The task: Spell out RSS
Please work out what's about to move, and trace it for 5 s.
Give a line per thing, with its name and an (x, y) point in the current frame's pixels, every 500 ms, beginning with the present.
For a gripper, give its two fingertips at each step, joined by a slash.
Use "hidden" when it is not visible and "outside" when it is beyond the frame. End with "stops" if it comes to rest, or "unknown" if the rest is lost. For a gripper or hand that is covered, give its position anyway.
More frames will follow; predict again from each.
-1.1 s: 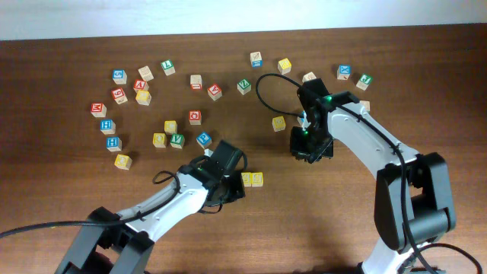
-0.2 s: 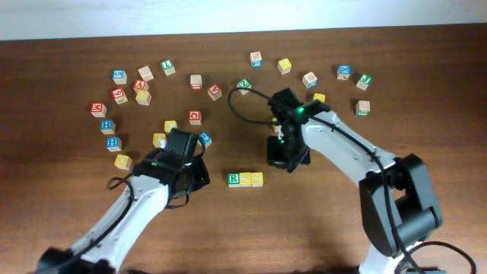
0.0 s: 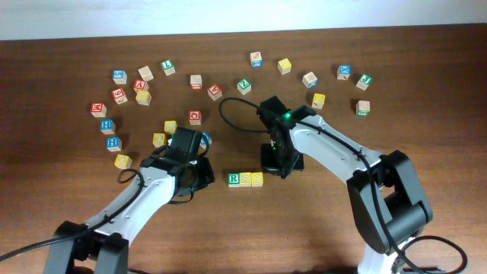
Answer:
robot's left gripper: (204, 180)/(204, 180) (209, 177)/(209, 177) (221, 179)/(221, 179) (222, 177)/(222, 177) (224, 178)/(224, 178) (221, 183)/(222, 183) (223, 181)/(223, 180) (193, 176)/(198, 175) (158, 170)/(191, 153) stops
robot's right gripper: (273, 173)/(273, 173) (266, 180)/(266, 180) (263, 179)/(264, 179) (261, 179)/(261, 179) (262, 179)/(263, 179) (264, 176)/(266, 177) (263, 177)/(266, 178) (288, 163)/(301, 165) (311, 190)/(353, 192) (351, 161)/(393, 164) (340, 165)/(381, 159)

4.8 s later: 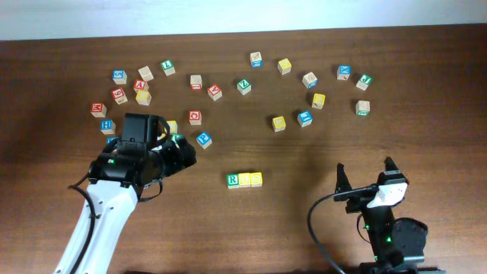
robot's left gripper: (157, 169)/(190, 152) (157, 169)/(190, 152) (157, 169)/(190, 152) (144, 152)/(184, 149) (123, 181)/(165, 180) (127, 172)/(167, 172) (127, 173)/(169, 174) (114, 177)/(155, 171) stops

